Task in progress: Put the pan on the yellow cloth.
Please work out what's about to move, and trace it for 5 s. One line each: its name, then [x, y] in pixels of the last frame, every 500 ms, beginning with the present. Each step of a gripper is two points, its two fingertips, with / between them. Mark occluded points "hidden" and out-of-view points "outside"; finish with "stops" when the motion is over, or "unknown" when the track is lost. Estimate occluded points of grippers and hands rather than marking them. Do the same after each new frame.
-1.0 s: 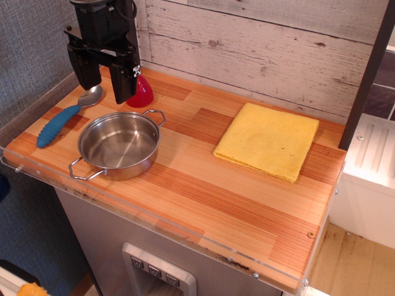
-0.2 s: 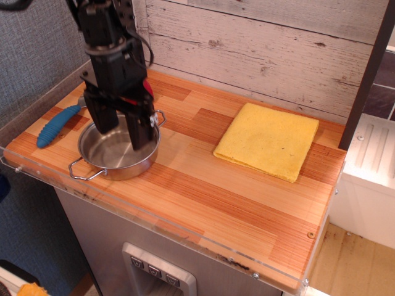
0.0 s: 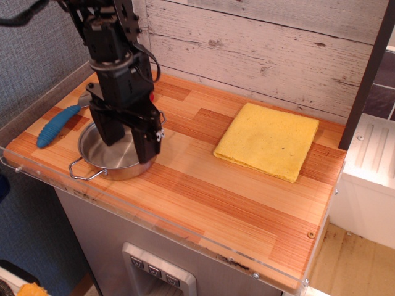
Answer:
silver two-handled pan: [119, 146] [120, 147] [120, 149] [132, 149] [149, 142] [202, 123] [240, 120] [254, 121] [267, 123] [257, 127] [260, 132]
yellow cloth: [268, 141] [268, 141] [268, 141] [268, 141] [268, 141] [268, 141] [268, 141] [266, 141] [265, 140] [257, 138] [257, 138]
black robot gripper: [115, 142]/[148, 161] [123, 155]/[150, 174] [132, 168]/[152, 186] [146, 159]/[155, 167] [160, 139]/[169, 146] [214, 122]/[222, 130] [252, 120]/[260, 127] [266, 124]/[274, 131] [280, 128]/[288, 136] [258, 128]/[271, 138] [208, 80]/[241, 97]

